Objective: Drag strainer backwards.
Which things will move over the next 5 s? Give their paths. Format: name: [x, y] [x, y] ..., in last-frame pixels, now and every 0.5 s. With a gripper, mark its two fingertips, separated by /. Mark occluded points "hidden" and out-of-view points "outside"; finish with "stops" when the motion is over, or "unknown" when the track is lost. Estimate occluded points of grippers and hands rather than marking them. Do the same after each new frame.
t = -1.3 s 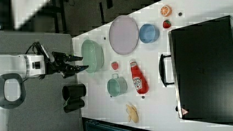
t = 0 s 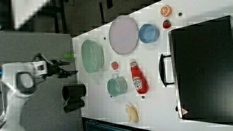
green oval strainer: [92, 56] [92, 56] [92, 56] [92, 58] [92, 60] [92, 62] [93, 66] [94, 71] [95, 77] [96, 83] [96, 87]
black robot gripper: [70, 63]/[76, 73] [82, 62]/[86, 72] [92, 57]/[94, 68] [95, 56]/[96, 68] [95, 59]/[95, 71] [95, 62]/[95, 74] [96, 67]/[96, 80] [97, 73]/[97, 85] [98, 78]/[98, 90] [99, 84]/[99, 96] [97, 87]/[97, 99]

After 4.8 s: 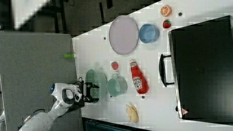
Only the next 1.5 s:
green oval strainer: [96, 86] [96, 88] [96, 91] [96, 92]
black robot gripper: [99, 87]/[99, 100] [94, 86]/[95, 98] [90, 85]/[91, 97] [87, 85]/[89, 96]

